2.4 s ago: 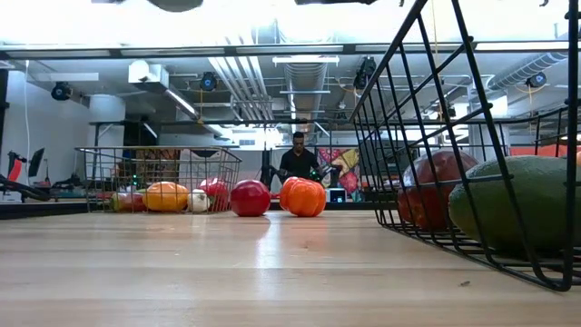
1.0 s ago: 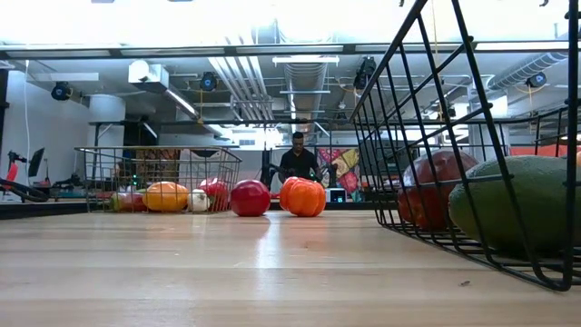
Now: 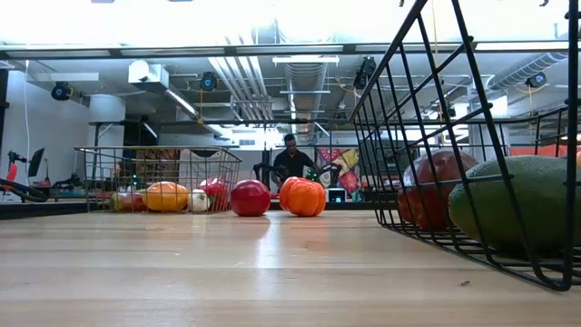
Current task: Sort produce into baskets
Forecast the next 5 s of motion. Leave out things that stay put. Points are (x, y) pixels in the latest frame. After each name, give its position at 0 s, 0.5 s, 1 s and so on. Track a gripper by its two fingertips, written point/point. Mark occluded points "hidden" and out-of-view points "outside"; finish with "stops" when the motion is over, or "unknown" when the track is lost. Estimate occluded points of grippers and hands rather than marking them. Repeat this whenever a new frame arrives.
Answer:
green pear: hidden hidden hidden (332, 21) (403, 32) (486, 93) (521, 147) hidden hidden hidden hidden
dark green avocado: (525, 203) (525, 203) (525, 203) (525, 203) (525, 203) (525, 203) (523, 203) (517, 203) (512, 203) stops
robot's left gripper: outside outside outside outside outside (221, 1)/outside (223, 10)/outside (223, 10)/outside (222, 10)/outside (225, 1)/outside outside
robot's right gripper: outside outside outside outside (370, 36)/(374, 47) (497, 25)/(479, 78) (518, 58)/(490, 96) (487, 52)/(464, 92) outside outside (311, 9)/(335, 12)

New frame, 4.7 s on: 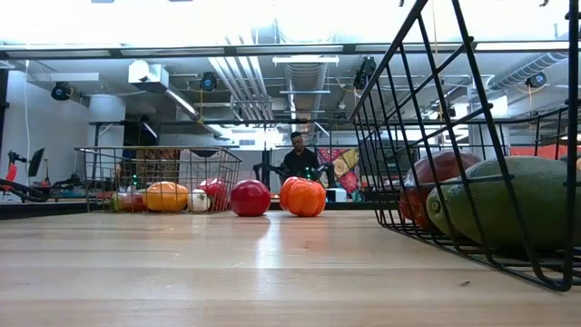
robot's left gripper: outside outside outside (255, 54)/(258, 38) (251, 118)/(249, 120) (260, 155)/(254, 164) (266, 166)/(261, 177) (290, 157)/(288, 166) (306, 140)/(310, 148) (302, 156)/(311, 165) (304, 167)/(309, 172)
robot's right gripper: outside (332, 11)/(360, 14) outside/(377, 12) (389, 88)/(413, 99) (384, 82)/(407, 95) (382, 81)/(405, 94) (383, 82)/(405, 95) (384, 85)/(407, 97) stops

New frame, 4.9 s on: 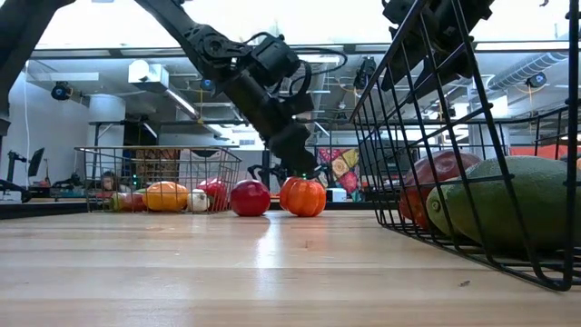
robot's left gripper: (305, 164)/(311, 169) (300, 173)/(304, 178) (298, 176)/(302, 181) (292, 172)/(296, 177) (277, 168)/(279, 174) (280, 165)/(280, 171) (289, 165)/(289, 165) (271, 184)/(271, 184) (284, 159)/(284, 159) (300, 158)/(300, 158) (300, 167)/(300, 167)
robot's right gripper: (385, 90)/(406, 101) (385, 90)/(406, 100) (385, 90)/(406, 100) (385, 91)/(407, 102) (385, 92)/(407, 102) (383, 89)/(404, 101) (383, 90)/(404, 102) (375, 84)/(397, 98) stops

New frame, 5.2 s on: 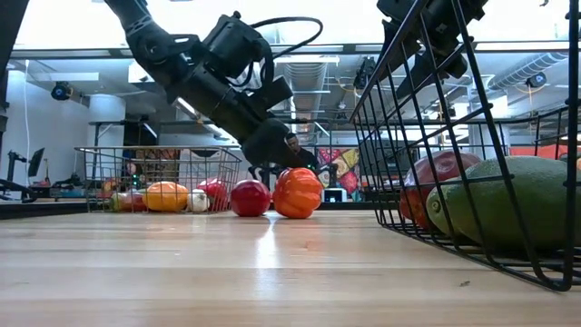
small orange pumpkin: (298, 193) (304, 195) (310, 196) stops
robot's left gripper: (298, 169)/(298, 169) (292, 167)/(292, 167) (273, 185)/(273, 185) (269, 177)/(269, 177) (256, 104)/(256, 104) (215, 57)/(215, 57) (213, 38)/(213, 38) (214, 41)/(214, 41) (212, 49)/(212, 49) stops
robot's right gripper: (374, 83)/(395, 96) (374, 83)/(395, 96) (373, 82)/(394, 96) (372, 81)/(393, 95) (348, 82)/(371, 99) (314, 94)/(338, 103) (300, 121)/(327, 130) (297, 150)/(326, 158) (302, 160)/(332, 165) (308, 178)/(338, 181) (304, 178)/(334, 181)

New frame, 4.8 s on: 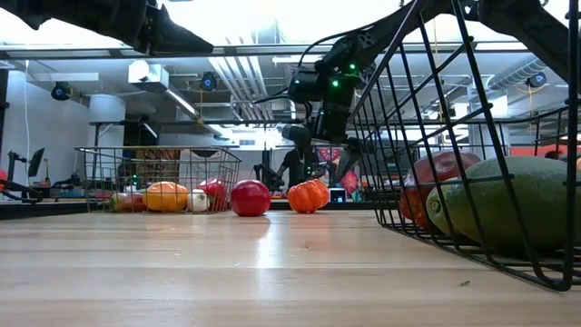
small orange pumpkin: (309, 196) (309, 196) (310, 195) (311, 195) (312, 195) (312, 195) (312, 195) (313, 196) (320, 196) (330, 196) (332, 197)
robot's right gripper: (306, 178)/(336, 181) (303, 182)/(331, 186) (306, 186)/(328, 190) (311, 165)/(325, 167) (316, 178)/(316, 178) (313, 180)/(313, 180) (314, 175)/(314, 175) (308, 175)/(308, 175) (310, 185)/(310, 185) (308, 181)/(308, 181) (348, 178)/(348, 178)

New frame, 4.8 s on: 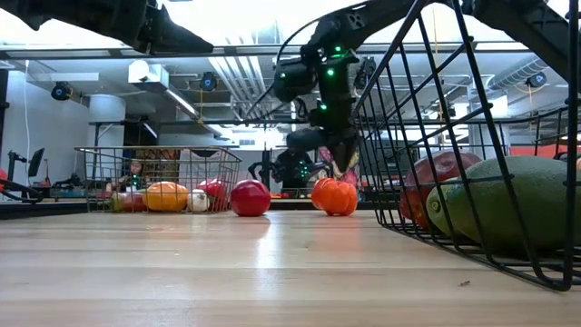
small orange pumpkin: (334, 197) (328, 196) (284, 196) (264, 198) (264, 197) (263, 196) (263, 196) (265, 197) (267, 197) (263, 197) (258, 196)
robot's left gripper: (213, 49)/(213, 49) (212, 51)/(212, 51) (212, 51)/(212, 51) (210, 78)/(210, 78) (205, 150)/(205, 150) (218, 175)/(218, 175) (219, 177)/(219, 177) (194, 118)/(194, 118) (180, 114)/(176, 113) (181, 118)/(175, 117) (180, 134)/(172, 138)
robot's right gripper: (343, 171)/(343, 171) (341, 185)/(341, 185) (297, 183)/(297, 183) (285, 157)/(285, 157) (284, 144)/(284, 144) (282, 147)/(285, 148) (256, 144)/(280, 148) (253, 180)/(275, 175) (252, 187)/(274, 180) (263, 183)/(284, 177) (245, 197)/(270, 196)

